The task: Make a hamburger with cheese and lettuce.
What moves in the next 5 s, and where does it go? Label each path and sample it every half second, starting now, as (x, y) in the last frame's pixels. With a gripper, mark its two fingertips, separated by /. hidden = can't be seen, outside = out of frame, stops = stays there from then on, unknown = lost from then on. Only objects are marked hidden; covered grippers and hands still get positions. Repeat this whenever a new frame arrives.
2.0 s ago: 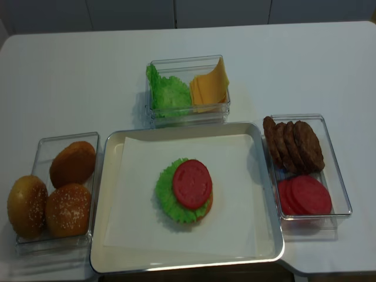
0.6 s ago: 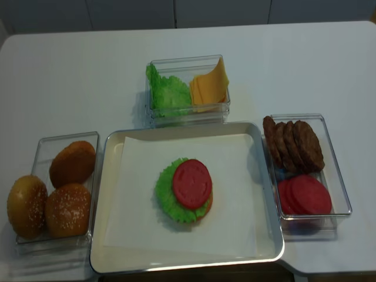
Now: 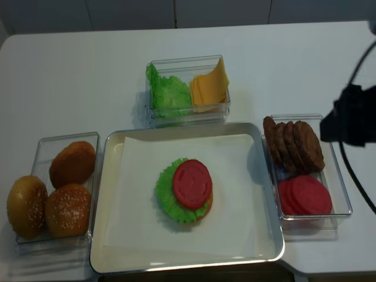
black robot gripper: (323, 140)/(351, 145) (290, 101)/(320, 103) (268, 118)/(296, 117) (263, 131)/(292, 129) (253, 137)/(281, 136) (252, 142)/(278, 140) (252, 142)/(278, 140) (255, 142)/(276, 141) (262, 142)/(272, 141) (264, 140)/(271, 140) (262, 135)/(270, 135)

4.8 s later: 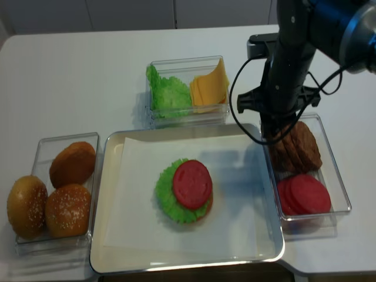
brown burger patty: (272, 138) (267, 132) (262, 127) (257, 121) (232, 137) (218, 149) (212, 154) (210, 155) (207, 156) stops
black robot gripper: (264, 139)/(271, 138) (260, 132)/(268, 131) (257, 124)/(264, 124) (253, 117)/(261, 117) (228, 134)/(236, 133) (214, 146)/(222, 144) (208, 151)/(216, 149) (206, 153)/(213, 151) (203, 155)/(211, 153) stops

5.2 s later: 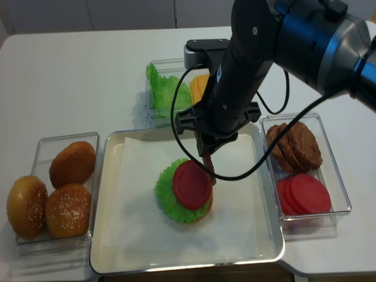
brown burger patty: (206, 157) (205, 158) (205, 158) (205, 159) (198, 172) (188, 190) stops
black robot gripper: (200, 156)/(209, 155) (199, 157)/(209, 156) (199, 158)/(209, 156) (198, 159)/(209, 157) (195, 160)/(209, 157) (196, 163)/(215, 158) (201, 168)/(227, 159) (207, 165)/(236, 153) (243, 155)/(270, 154) (278, 146)/(303, 154) outside

